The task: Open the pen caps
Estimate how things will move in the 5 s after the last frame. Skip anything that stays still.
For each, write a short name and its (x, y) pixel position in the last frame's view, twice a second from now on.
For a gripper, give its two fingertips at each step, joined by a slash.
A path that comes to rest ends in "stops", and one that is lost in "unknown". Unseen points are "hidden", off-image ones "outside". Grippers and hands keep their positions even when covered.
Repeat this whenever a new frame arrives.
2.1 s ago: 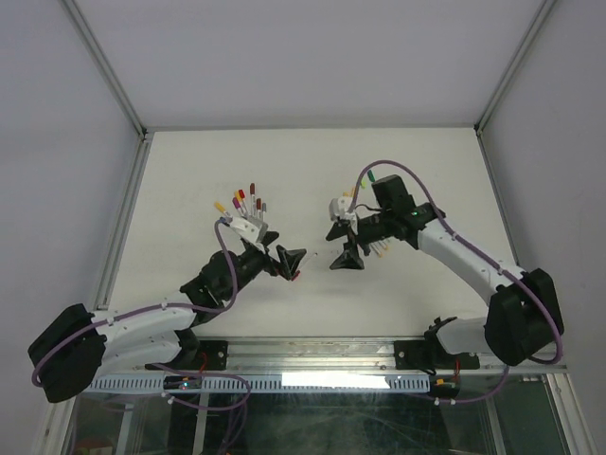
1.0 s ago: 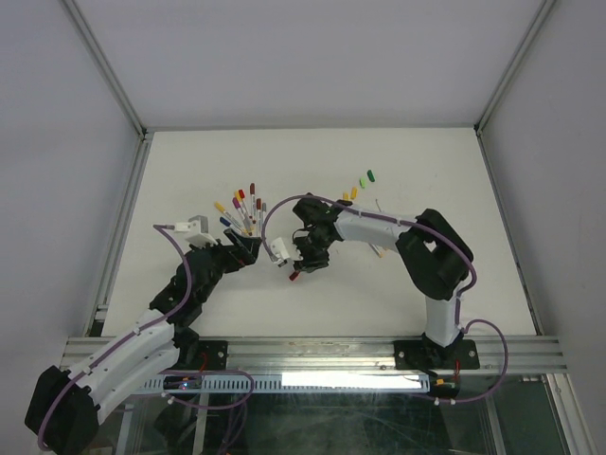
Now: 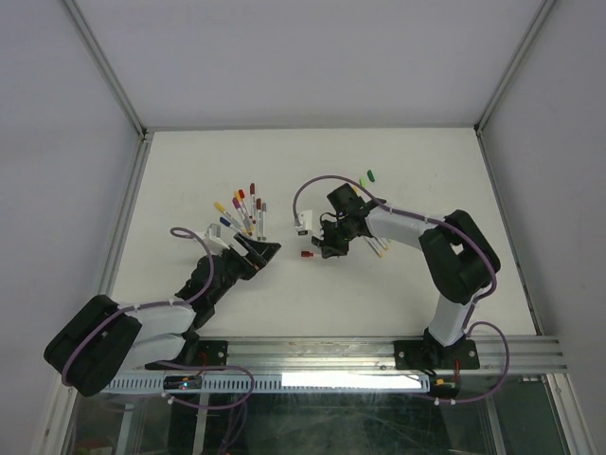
white pen body with red tip: (322, 255) (318, 265) (314, 277) (314, 277) (314, 276) (313, 269) (315, 258) (310, 271) (302, 294) stops
red pen cap: (307, 254) (302, 267) (298, 281) (299, 282) (299, 282) (298, 272) (299, 258) (304, 270) (316, 292) (317, 293) hidden
robot's left gripper: (265, 256)/(279, 244) (284, 256)/(293, 244) (296, 253)/(300, 244) (290, 245)/(297, 237) (258, 240)/(273, 232) (253, 253)/(268, 244) (273, 262)/(285, 250) (295, 258)/(301, 245) (288, 252)/(299, 242) (302, 258)/(319, 274) (321, 271)/(330, 288)
robot's right gripper: (323, 255)/(323, 255) (317, 253)/(317, 253) (315, 254)/(315, 254) (318, 277)/(315, 258) (318, 277)/(315, 266) (317, 269)/(317, 269) (319, 258)/(319, 258) (314, 259)/(314, 259) (319, 259)/(319, 252) (343, 241)/(343, 229) (364, 227)/(365, 216)

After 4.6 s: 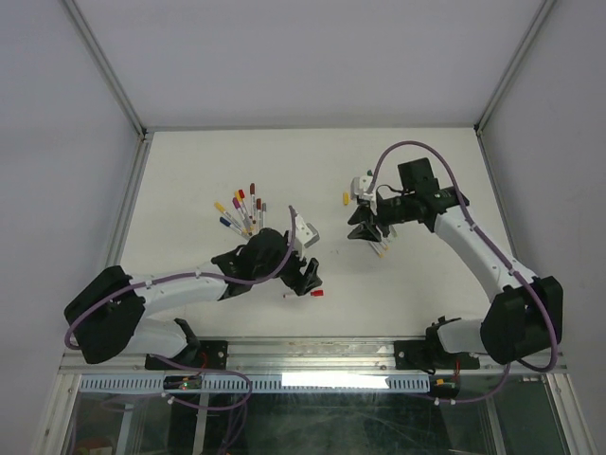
white pen body with red tip: (301, 295) (301, 295) (301, 295) (300, 295) (296, 291) hidden hidden (307, 261) (312, 254) (315, 250) (316, 249)
red pen cap: (317, 293) hidden hidden hidden hidden hidden hidden (302, 246) (305, 240) (307, 236) (307, 235)
robot's left gripper: (307, 264)/(321, 282) (318, 278)/(326, 294) (320, 285)/(325, 297) (318, 287)/(322, 295) (317, 286)/(318, 289) (307, 259)/(309, 262) (300, 244)/(303, 245) (300, 238)/(302, 238) (300, 231)/(302, 230) stops
robot's right gripper: (348, 236)/(348, 224) (367, 225)/(369, 214) (370, 224)/(372, 213) (370, 224)/(372, 213) (370, 224)/(372, 213) (367, 230)/(368, 219) (346, 241)/(347, 230) (334, 244)/(335, 233) (317, 252)/(322, 240) (309, 254)/(311, 250) (309, 251)/(309, 251)

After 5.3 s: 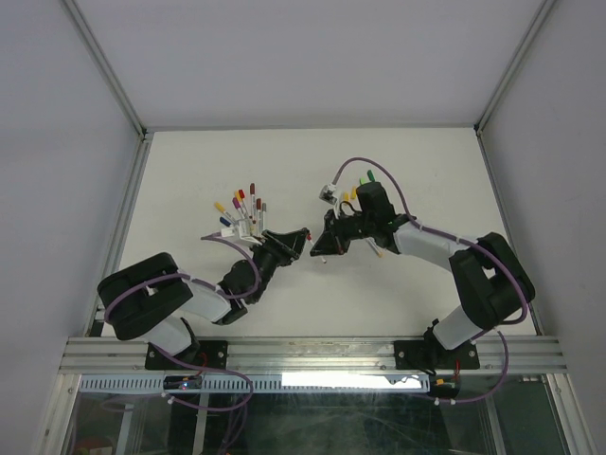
robot's left gripper: (297, 233)/(306, 229) (281, 229)/(297, 225) (280, 231)/(299, 234) (285, 235)/(303, 239) (289, 237)/(306, 242) (294, 238)/(310, 243) (296, 239)/(312, 243) (304, 237)/(317, 239) (310, 233)/(317, 231) (310, 222)/(312, 221) (262, 163)/(264, 162)

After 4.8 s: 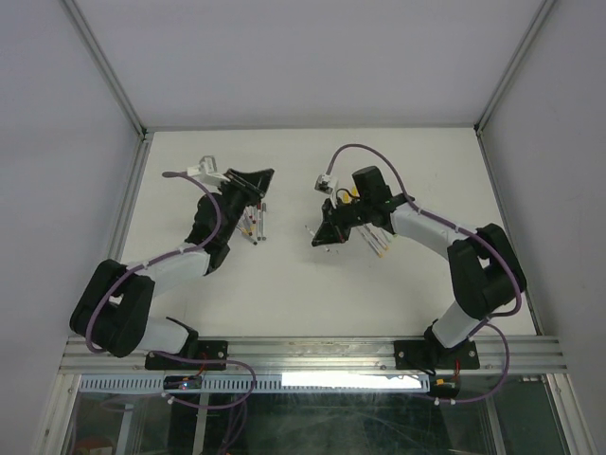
white pen body with red tip: (318, 239) (333, 240) (348, 242) (362, 244) stops
robot's left gripper: (272, 173)/(274, 171) (264, 176)/(266, 174) (283, 199)/(285, 197) (298, 218)/(301, 217) (306, 233)/(309, 232) (322, 228)/(325, 227) (336, 211)/(339, 210) (334, 210)/(341, 208) (329, 208)/(339, 206) (309, 202)/(332, 202) (271, 220)/(301, 224)
robot's right gripper: (312, 242)/(312, 241) (341, 252)/(341, 252) (361, 245)/(362, 244) (361, 245)/(365, 242) (359, 242)/(365, 238) (359, 227)/(366, 222) (368, 220)/(375, 214) (370, 218)/(377, 212) (370, 218)/(377, 213) (367, 219)/(373, 212) (347, 211)/(360, 189)

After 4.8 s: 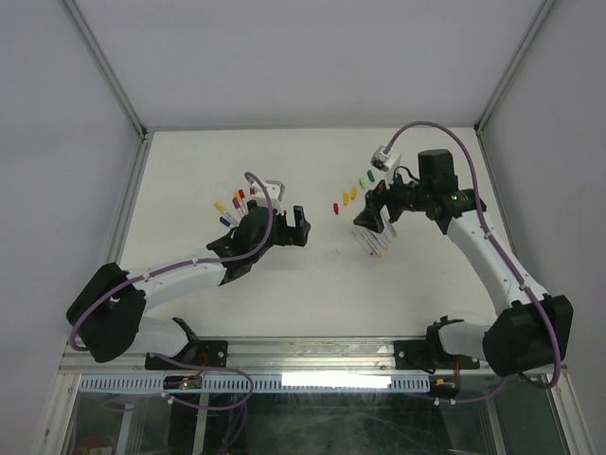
white pen with grey cap: hidden hidden (264, 222) hidden hidden hidden (265, 222) (273, 226) (281, 230) (283, 234) (284, 237)
robot's left gripper: (279, 220)/(309, 225) (261, 225)/(292, 226) (259, 236)/(290, 235) (260, 233)/(291, 233) (260, 226)/(281, 226) (264, 220)/(276, 221) (263, 223)/(273, 223) (271, 226)/(274, 227) (275, 234)/(286, 236) (284, 230)/(290, 231) (286, 233)/(288, 233)
robot's right gripper: (355, 220)/(369, 200) (348, 229)/(360, 208) (348, 228)/(360, 208) (348, 228)/(360, 209) (348, 229)/(360, 209) (348, 229)/(360, 209) (348, 229)/(360, 209) (348, 229)/(360, 209) (349, 229)/(360, 209) (349, 228)/(361, 209) (342, 234)/(353, 222)

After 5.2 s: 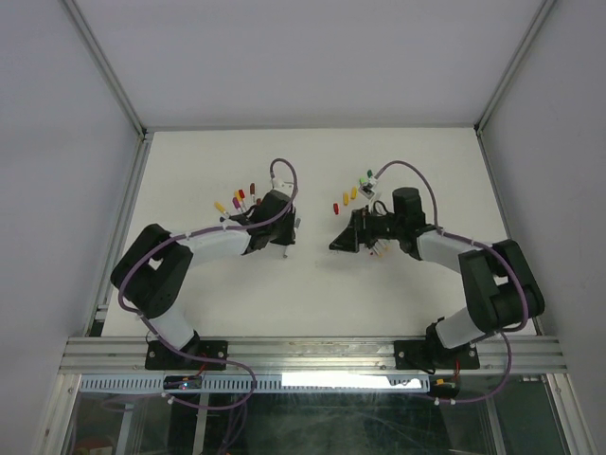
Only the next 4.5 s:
white pen with grey cap: (292, 238) (308, 239) (317, 238) (319, 238) (318, 238) (318, 238) (318, 238) (317, 239) (314, 236) (307, 239)
robot's left gripper: (293, 236)/(294, 236) (309, 237)/(310, 236) (316, 236)/(317, 235) (318, 235)/(319, 235) (319, 238)/(319, 237) (311, 238)/(317, 237) (309, 220)/(329, 229) (312, 229)/(325, 237) (315, 231)/(321, 234) (300, 236)/(308, 240)
robot's right gripper: (329, 246)/(340, 239) (312, 250)/(325, 250) (308, 247)/(319, 248) (308, 249)/(316, 250) (312, 248)/(317, 250) (316, 244)/(322, 247) (335, 221)/(338, 220) (349, 217)/(353, 215) stops

